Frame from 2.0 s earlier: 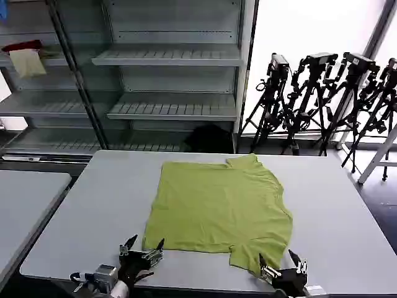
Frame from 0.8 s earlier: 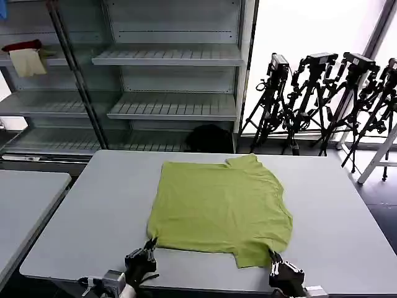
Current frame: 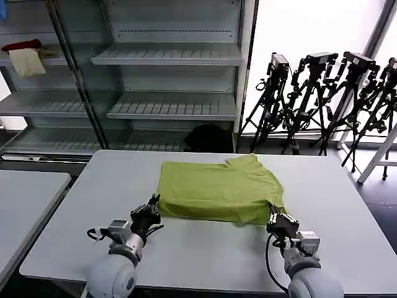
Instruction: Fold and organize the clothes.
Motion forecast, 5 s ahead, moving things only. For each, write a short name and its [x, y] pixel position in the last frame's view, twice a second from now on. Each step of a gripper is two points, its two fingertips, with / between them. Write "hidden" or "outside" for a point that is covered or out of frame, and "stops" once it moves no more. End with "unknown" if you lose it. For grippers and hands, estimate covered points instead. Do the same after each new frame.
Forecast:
green T-shirt: [220, 191] [220, 190] [220, 190] [220, 190] [220, 190] [221, 192] [220, 195] [209, 211] [192, 224] [189, 226] [189, 226]
robot's left gripper: [158, 194]/[158, 194] [150, 192]/[171, 193] [146, 191]/[167, 192] [145, 200]/[166, 201] [154, 203]/[162, 204] [160, 207]/[160, 207] [158, 209]/[158, 209] [139, 225]/[139, 225] [103, 241]/[128, 240] [92, 241]/[118, 239] [107, 206]/[131, 205]
robot's right gripper: [268, 196]/[268, 196] [253, 184]/[274, 183] [269, 182]/[291, 182] [278, 203]/[301, 203] [288, 212]/[288, 212] [288, 210]/[288, 210] [291, 213]/[291, 213] [275, 236]/[275, 236] [255, 249]/[269, 247] [254, 243]/[280, 240] [248, 206]/[271, 201]

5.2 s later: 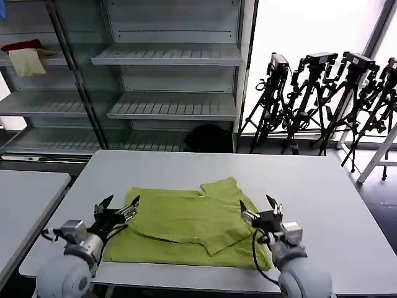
green T-shirt: [189, 226] [189, 226] [189, 226] [189, 226] [188, 226] [185, 226] [182, 226] [182, 233] [183, 239] stops
robot's left gripper: [115, 194]/[137, 194] [116, 185]/[135, 186] [119, 186]/[138, 188] [132, 190]/[132, 190] [136, 192]/[136, 192] [134, 186]/[134, 186] [132, 186]/[132, 186] [122, 199]/[122, 199] [120, 214]/[120, 214] [108, 217]/[129, 220] [104, 222]/[126, 222]
robot's right gripper: [237, 192]/[259, 187] [226, 177]/[245, 173] [228, 177]/[246, 174] [234, 180]/[235, 180] [230, 180]/[230, 180] [228, 177]/[228, 177] [231, 188]/[231, 188] [241, 209]/[241, 209] [243, 221]/[243, 221] [241, 223]/[263, 217] [259, 196]/[283, 192]

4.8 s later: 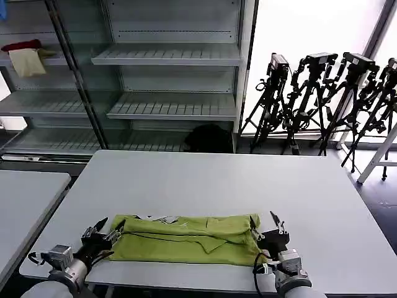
green T-shirt: [184, 240] [184, 240] [185, 240] [179, 238] [140, 231] [124, 227] [141, 230] [148, 231] stops
robot's left gripper: [104, 218]/[126, 220] [106, 227]/[127, 224] [119, 231]/[119, 231] [117, 226]/[117, 226] [80, 205]/[80, 205] [58, 189]/[58, 189] [130, 197]/[130, 197] [171, 209]/[171, 209] [170, 217]/[193, 223] [185, 220]/[208, 226] [124, 206]/[147, 207]
robot's right gripper: [251, 212]/[274, 206] [270, 181]/[295, 179] [280, 171]/[305, 170] [283, 169]/[309, 169] [286, 170]/[311, 170] [288, 175]/[313, 175] [290, 179]/[315, 179] [295, 177]/[321, 178] [297, 177]/[322, 178] [295, 178]/[321, 179] [292, 179]/[317, 180]

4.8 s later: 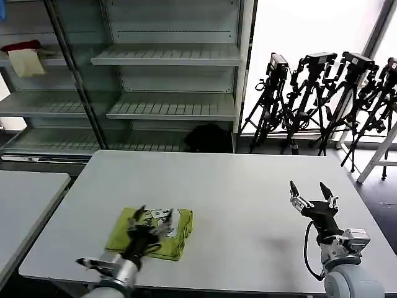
green T-shirt: [150, 233] [150, 233] [150, 233] [150, 233] [145, 229] [110, 216] [84, 203] [114, 207] [143, 212] [155, 215] [155, 215]
robot's left gripper: [155, 206]/[178, 209] [107, 210]/[129, 209] [102, 221]/[123, 219] [120, 227]/[120, 227] [120, 223]/[120, 223] [89, 203]/[89, 203] [38, 170]/[38, 170] [106, 195]/[107, 195] [158, 193]/[179, 205] [156, 181]/[182, 191] [128, 177]/[155, 183]
robot's right gripper: [294, 179]/[319, 180] [292, 180]/[317, 181] [289, 180]/[314, 181] [291, 179]/[316, 180] [292, 179]/[317, 180] [293, 180]/[318, 181] [295, 183]/[319, 185] [300, 189]/[324, 192] [286, 191]/[309, 193] [226, 198]/[246, 199] [190, 205]/[204, 209]

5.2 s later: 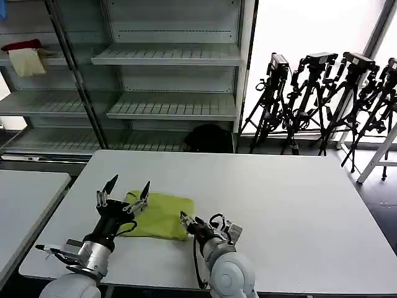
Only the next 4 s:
green T-shirt: [155, 215] [156, 215] [164, 215] [207, 214] [216, 214] [224, 214] stops
robot's left gripper: [121, 176]/[148, 181] [109, 177]/[136, 180] [105, 178]/[132, 180] [112, 179]/[139, 181] [115, 179]/[141, 182] [112, 182]/[137, 184] [108, 190]/[132, 190] [102, 190]/[125, 190] [98, 193]/[121, 192]
robot's right gripper: [189, 211]/[192, 212] [191, 216]/[191, 216] [198, 210]/[198, 210] [236, 205]/[236, 205] [250, 196]/[267, 205] [272, 188]/[294, 189] [307, 194]/[332, 189] [315, 197]/[340, 193] [316, 194]/[342, 190]

